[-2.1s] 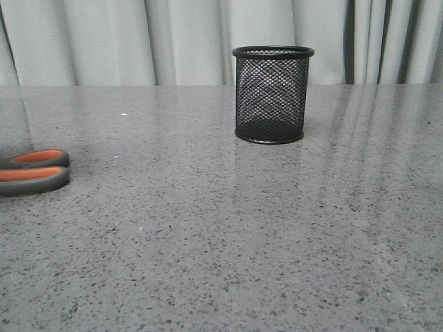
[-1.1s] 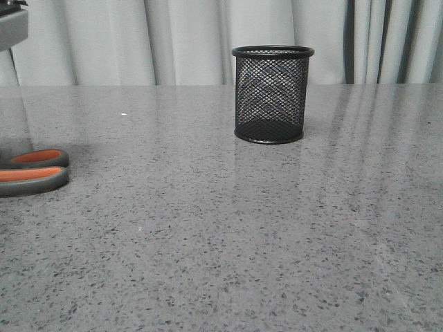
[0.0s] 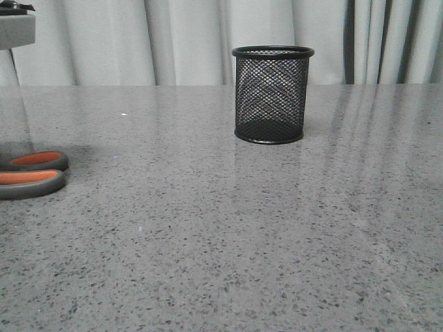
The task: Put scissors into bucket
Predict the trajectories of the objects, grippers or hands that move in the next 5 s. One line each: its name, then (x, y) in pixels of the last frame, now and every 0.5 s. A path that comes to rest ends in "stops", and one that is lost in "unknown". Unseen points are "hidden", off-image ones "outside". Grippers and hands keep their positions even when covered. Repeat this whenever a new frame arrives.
grey and orange scissors: (22, 176) (27, 162) (31, 147) hidden hidden hidden hidden hidden hidden hidden (290, 6)

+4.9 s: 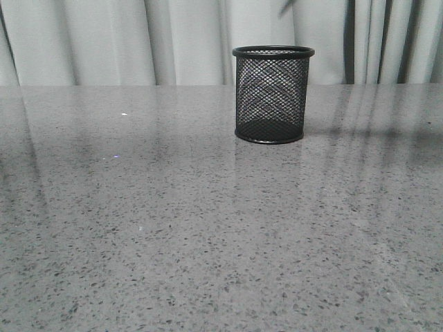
grey and orange scissors: (288, 4) (296, 14) (294, 27) (297, 42) (301, 47) stops

